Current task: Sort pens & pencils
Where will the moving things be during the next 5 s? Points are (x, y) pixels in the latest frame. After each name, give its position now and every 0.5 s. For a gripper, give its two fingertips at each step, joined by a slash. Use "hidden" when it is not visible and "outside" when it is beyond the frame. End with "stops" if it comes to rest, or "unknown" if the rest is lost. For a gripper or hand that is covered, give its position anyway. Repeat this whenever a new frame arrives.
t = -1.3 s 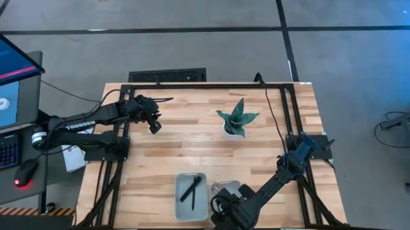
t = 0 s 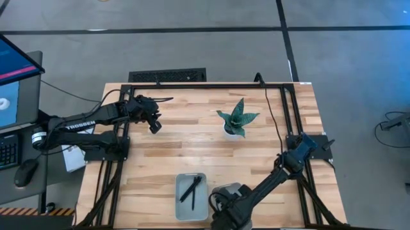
grey pencil tray: (231, 206) (231, 204) (231, 197) stops
robot's left gripper: (159, 111)/(161, 114) (159, 111)/(161, 114) (160, 112)/(161, 114) (162, 113)/(164, 116) (162, 113)/(164, 116) (167, 108)/(169, 110) (173, 97)/(174, 99) (161, 90)/(163, 92) (151, 96)/(153, 98) (155, 97)/(157, 100) (155, 105)/(156, 106)
robot's right gripper: (229, 203)/(233, 200) (229, 187)/(233, 182) (226, 180)/(229, 175) (222, 186)/(225, 181) (219, 162)/(223, 156) (222, 121)/(224, 114) (240, 83)/(241, 76) (260, 83)/(261, 78) (277, 102)/(278, 97) stops

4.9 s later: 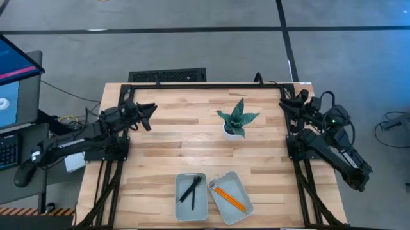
robot's left gripper: (155, 103)/(157, 105) (152, 107)/(154, 108) (153, 108)/(155, 109) (154, 109)/(156, 111) (155, 109)/(156, 111) (155, 109)/(156, 111) (157, 113)/(159, 115) stops
robot's right gripper: (279, 103)/(280, 98) (279, 102)/(280, 98) (279, 101)/(280, 97) (278, 99)/(280, 95) (274, 94)/(277, 91) (270, 96)/(272, 94) (268, 99)/(271, 96) stops

